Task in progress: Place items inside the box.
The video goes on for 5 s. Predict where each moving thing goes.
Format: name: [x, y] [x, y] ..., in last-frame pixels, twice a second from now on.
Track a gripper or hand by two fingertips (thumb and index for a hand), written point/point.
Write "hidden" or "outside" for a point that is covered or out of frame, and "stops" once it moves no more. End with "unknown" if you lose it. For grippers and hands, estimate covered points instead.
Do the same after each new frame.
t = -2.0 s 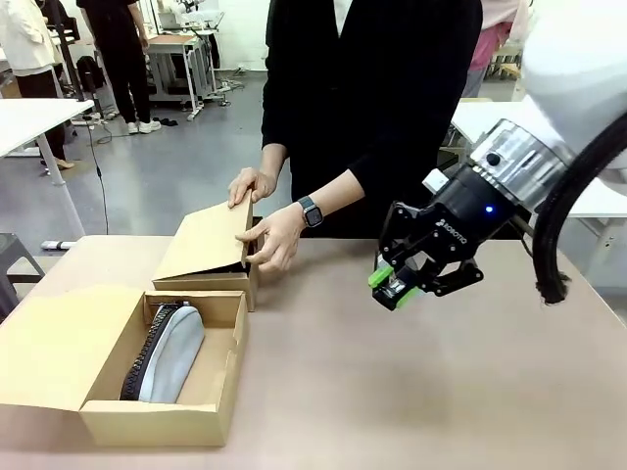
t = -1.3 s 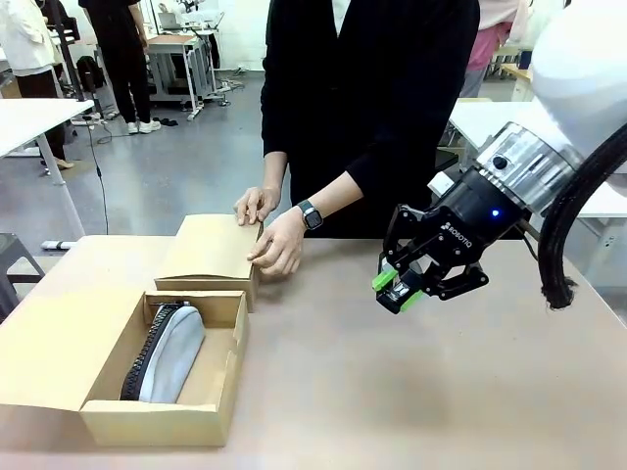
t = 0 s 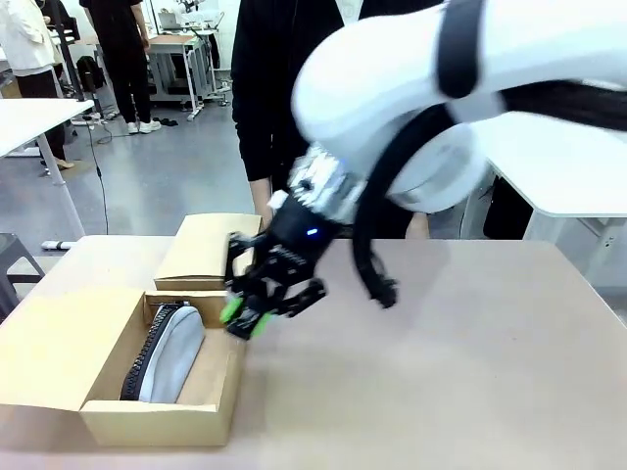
black stapler: [250, 314] [201, 351] [195, 356] [203, 356] [194, 376] stops
hand on the left: [277, 237]/[266, 248] outside outside outside outside outside outside [317, 246]/[306, 258] stops
hand on the right: [406, 246]/[414, 259] [405, 249]/[413, 262] [407, 248]/[414, 260] outside outside outside [419, 245]/[426, 258] [424, 245]/[432, 258] stops
robot's right gripper: [251, 329]/[227, 317] [196, 370]/[171, 363] [198, 372]/[173, 366] [210, 368]/[184, 361] [215, 365]/[172, 354] [222, 353]/[164, 337] [274, 311]/[226, 275] [400, 314]/[376, 263] [518, 266]/[523, 204] outside [618, 340]/outside

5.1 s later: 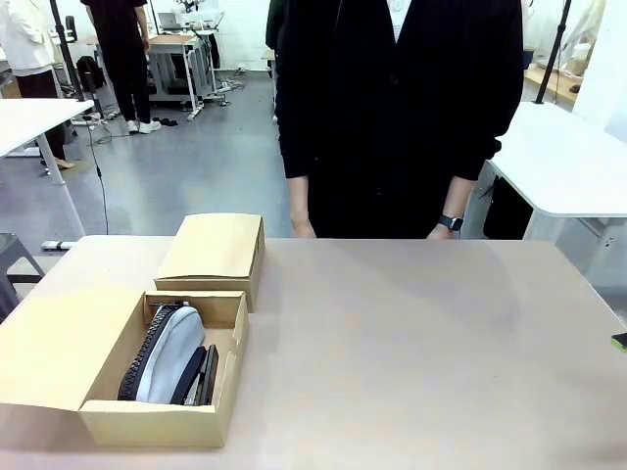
robot's left gripper: outside outside outside outside/[28, 191] outside outside/[8, 210] outside outside outside outside/[23, 321] [10, 346]/[36, 307]

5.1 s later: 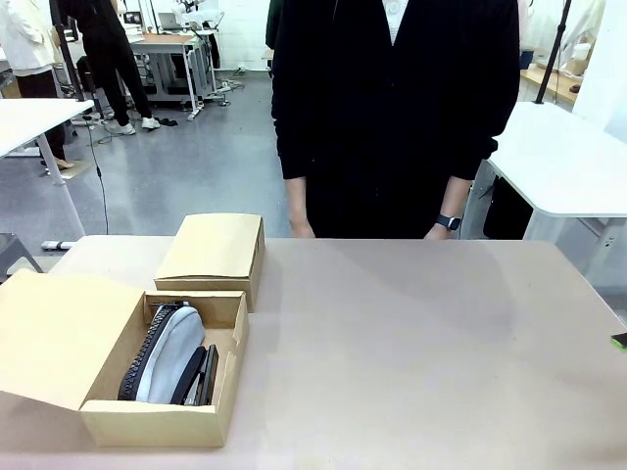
cardboard box with hinged lid: [125, 358] [125, 351] [127, 344] [152, 343] [168, 361] stops
hand on the right: [422, 246]/[430, 258] [423, 246]/[431, 258] [424, 246]/[432, 259] [427, 247]/[435, 259] [433, 248]/[440, 260] [435, 248]/[442, 260] [437, 248]/[444, 260] [440, 249]/[447, 261] [445, 249]/[452, 261] [440, 248]/[447, 261] [427, 247]/[435, 259]
robot's left gripper: [11, 343]/[37, 303] [16, 329]/[43, 286] [27, 316]/[53, 269] [64, 302]/[100, 255] [127, 330]/[163, 286] [154, 333]/[180, 291] [170, 344]/[193, 304] [164, 324]/[185, 284] [61, 288]/[95, 274] [20, 229]/[42, 263] [28, 226]/[46, 266]

